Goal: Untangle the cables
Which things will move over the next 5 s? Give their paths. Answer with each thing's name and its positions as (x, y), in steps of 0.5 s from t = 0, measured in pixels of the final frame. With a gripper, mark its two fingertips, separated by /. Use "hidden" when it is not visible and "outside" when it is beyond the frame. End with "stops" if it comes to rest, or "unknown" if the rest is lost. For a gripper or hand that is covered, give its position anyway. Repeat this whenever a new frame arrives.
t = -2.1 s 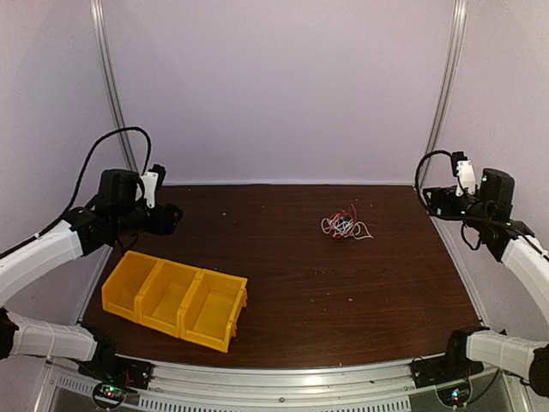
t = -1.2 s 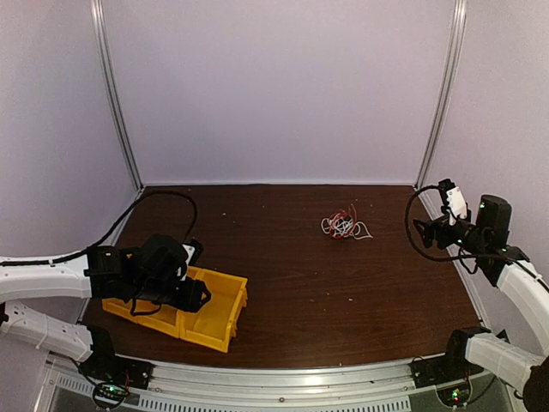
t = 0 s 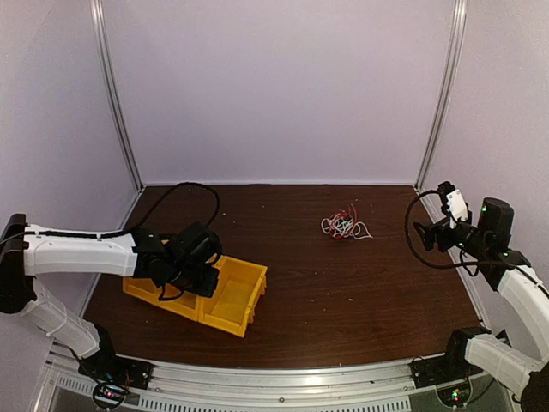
yellow three-compartment bin: (196, 286) (221, 257) (246, 229) stops
long red cable: (343, 223) (343, 223) (343, 223) (343, 233) (340, 287) (322, 299) (317, 302) (317, 302) (316, 301) (312, 291) (319, 280)
short red cable: (343, 226) (343, 226) (343, 226) (343, 235) (340, 289) (324, 302) (320, 305) (320, 305) (317, 304) (305, 302) (312, 301)
white cable: (345, 227) (345, 227) (345, 227) (344, 236) (338, 284) (319, 301) (315, 305) (315, 305) (313, 304) (304, 298) (313, 294)
dark green cable: (344, 227) (344, 227) (344, 227) (343, 236) (340, 285) (322, 300) (317, 304) (317, 304) (315, 303) (305, 298) (312, 296)
robot's left gripper: (206, 281)/(213, 283) (260, 234)/(268, 234) (257, 223)/(276, 222) (228, 225)/(248, 229) (214, 233)/(234, 243) (215, 254)/(233, 264) (242, 261)/(254, 273) (256, 266)/(267, 276) (255, 262)/(267, 272) (289, 260)/(302, 280) (325, 261)/(329, 266)
robot's right gripper: (415, 223)/(442, 208) (409, 229)/(434, 214) (365, 207)/(384, 195) (340, 215)/(355, 207) (340, 282)/(343, 272) (331, 285)/(330, 267) (361, 285)/(363, 268) (343, 295)/(342, 280) (330, 291)/(330, 291) (317, 262)/(317, 262) (313, 234)/(313, 234)

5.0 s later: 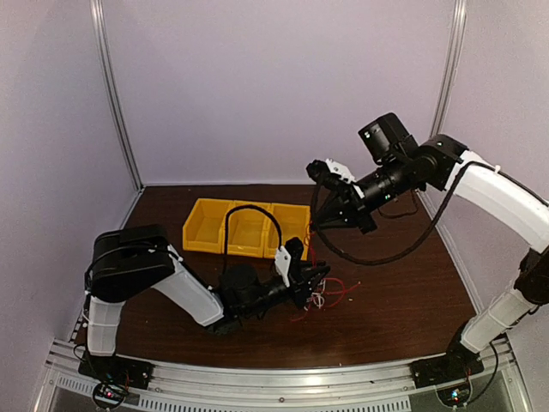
long red cable: (319, 279) (338, 216) (372, 170) (361, 204) (343, 239) (337, 250) (328, 250) (291, 233) (270, 240) (223, 192) (176, 145)
short red cable: (312, 300) (323, 290) (329, 280) (329, 281) (330, 283) stops
white cable: (314, 294) (325, 283) (336, 274) (341, 285) (338, 293) (338, 296) (337, 295) (331, 292) stops
dark green cable: (312, 296) (322, 290) (332, 286) (341, 294) (340, 296) (340, 297) (339, 297) (331, 297) (327, 299) stops
robot's left gripper: (325, 263)/(329, 268) (318, 270)/(320, 273) (309, 282)/(316, 288) (291, 287)/(299, 297) (302, 217)/(318, 235) (335, 232)/(346, 245) (342, 239)/(342, 239) (299, 212)/(299, 213) (276, 221)/(276, 222) (212, 126)/(213, 126) (193, 117)/(193, 117)
robot's right gripper: (313, 226)/(313, 226) (347, 130)/(347, 130) (407, 59)/(407, 59) (387, 99)/(387, 99) (353, 174)/(353, 174) (350, 173)/(350, 173) (353, 184)/(352, 175) (340, 279)/(338, 251) (314, 313)/(309, 284) (315, 305)/(315, 305) (321, 298)/(319, 263)

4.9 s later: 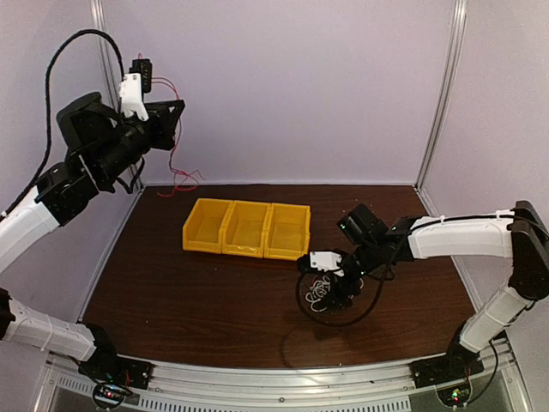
long red cable: (174, 142) (186, 171) (204, 195) (207, 208) (208, 220) (209, 229) stops
short red cable: (333, 283) (335, 282) (335, 282) (335, 282) (335, 282) (335, 282) (335, 282) (335, 282) (335, 282) (335, 282) (343, 273)
robot's left gripper: (183, 104)/(183, 104) (199, 150)/(199, 151) (211, 174)/(211, 174) (219, 187)/(219, 187) (216, 212)/(216, 212) (215, 223)/(220, 224) (197, 201)/(211, 204) (264, 231)/(274, 242) (279, 255)/(289, 265) (273, 254)/(284, 262) (306, 255)/(320, 267)
robot's right gripper: (320, 305)/(318, 274) (347, 272)/(349, 234) (371, 272)/(384, 240) (373, 268)/(387, 237) (375, 268)/(388, 237) (375, 269)/(388, 237) (375, 269)/(387, 237) (371, 268)/(381, 245) (353, 271)/(359, 256) (342, 273)/(344, 268) (340, 249)/(340, 249)

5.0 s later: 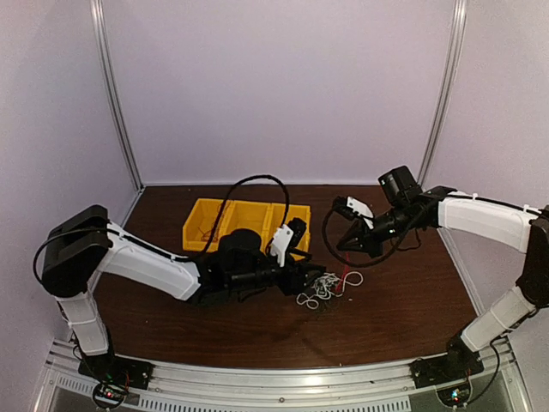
short red cable: (343, 272) (345, 249) (350, 224) (354, 219) (358, 226) (362, 233) (362, 232) (363, 230) (350, 230) (291, 217) (228, 198)
white cable: (326, 288) (323, 288) (322, 286) (317, 289) (310, 294) (303, 299) stops
dark green cable: (324, 300) (320, 300) (319, 298) (314, 300) (309, 306) (303, 311) stops
robot's left gripper: (311, 256)/(324, 268) (350, 258)/(354, 263) (363, 232)/(364, 232) (347, 279)/(350, 283) (333, 278)/(343, 290) (324, 246)/(334, 261) (347, 234)/(357, 247) (360, 249)/(368, 258) (355, 259)/(356, 259) (306, 189)/(306, 190) (237, 179)/(238, 180)
robot's right gripper: (339, 247)/(339, 247) (337, 249)/(337, 249) (344, 202)/(344, 202) (365, 131)/(365, 131) (382, 106)/(382, 106) (367, 170)/(367, 170) (367, 175)/(367, 175) (368, 172)/(368, 172) (368, 181)/(369, 179) (373, 230)/(380, 218) (389, 236)/(401, 219)

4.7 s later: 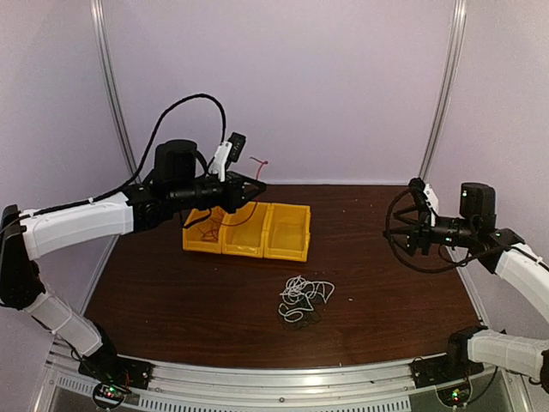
short red cable: (248, 204) (221, 194) (229, 199) (217, 209) (213, 215) (210, 219) stops
robot's left gripper: (265, 187)/(265, 188) (232, 183)/(233, 183) (238, 187)/(239, 187) (223, 207)/(223, 207) (217, 220)/(217, 220) (211, 214)/(212, 214) (218, 217)/(219, 217) (210, 220)/(221, 219) (206, 199)/(220, 202) (255, 257)/(265, 267) (268, 263)/(279, 272)
robot's right gripper: (384, 233)/(394, 215) (390, 237)/(403, 219) (392, 238)/(404, 220) (392, 240)/(404, 221) (390, 245)/(402, 226) (390, 246)/(402, 227) (390, 247)/(402, 228) (390, 248)/(401, 228) (388, 251)/(397, 233) (345, 288)/(346, 269) (331, 294)/(332, 287)

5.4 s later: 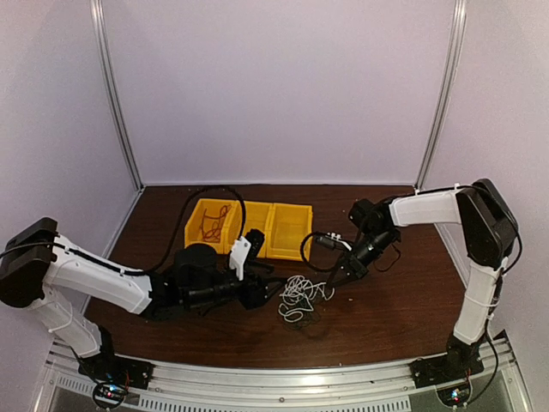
white cable: (303, 296) (302, 294) (322, 281) (346, 259) (358, 246) (357, 250) (346, 261) (340, 267) (334, 265) (323, 258) (314, 253)
dark green cable: (303, 311) (305, 312) (323, 315) (345, 305) (358, 294) (358, 293) (357, 293) (357, 294) (357, 294) (354, 295) (352, 296)
robot's left gripper: (274, 269)/(287, 280) (306, 265)/(321, 281) (343, 278)/(344, 279) (344, 273)/(345, 273) (337, 261)/(338, 262) (315, 259)/(327, 276) (316, 215)/(335, 239) (335, 203)/(346, 220) (345, 220)/(345, 220) (311, 192)/(311, 192) (295, 194)/(295, 194)
robot's right gripper: (328, 287)/(328, 287) (325, 269)/(325, 269) (329, 213)/(329, 213) (375, 140)/(375, 140) (390, 130)/(390, 130) (378, 152)/(378, 152) (354, 179)/(354, 179) (351, 187)/(351, 187) (357, 189)/(358, 179) (339, 290)/(337, 260) (316, 301)/(316, 287)

